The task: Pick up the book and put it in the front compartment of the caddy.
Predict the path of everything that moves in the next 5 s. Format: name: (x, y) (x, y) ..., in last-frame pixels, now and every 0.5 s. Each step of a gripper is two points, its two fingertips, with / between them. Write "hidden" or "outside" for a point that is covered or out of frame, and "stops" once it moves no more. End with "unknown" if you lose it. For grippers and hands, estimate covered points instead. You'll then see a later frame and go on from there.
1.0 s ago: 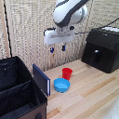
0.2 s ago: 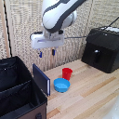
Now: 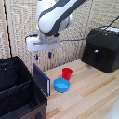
dark blue book: (41, 80) (41, 80) (41, 80) (41, 80) (41, 80) (41, 72) (40, 65) (40, 56) (40, 49) (38, 45) (34, 49)
gripper: (50, 57)/(38, 58) (48, 62)/(36, 64) (47, 66)/(36, 68) (47, 71)/(36, 74) (45, 74)/(38, 76) (42, 73)/(39, 73) (40, 62)/(37, 63) (43, 50)/(40, 49) (44, 42)/(41, 41) (43, 38)/(40, 37) (39, 42)/(36, 41)

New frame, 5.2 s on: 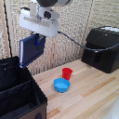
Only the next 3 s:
dark blue book: (32, 50) (25, 53) (17, 66) (12, 72) (13, 82) (15, 91) (17, 103)
gripper: (37, 44)/(34, 42) (32, 44)/(28, 42) (24, 57)/(20, 56) (20, 58)/(16, 57) (19, 67)/(16, 66) (18, 79)/(15, 78) (24, 81)/(21, 80)

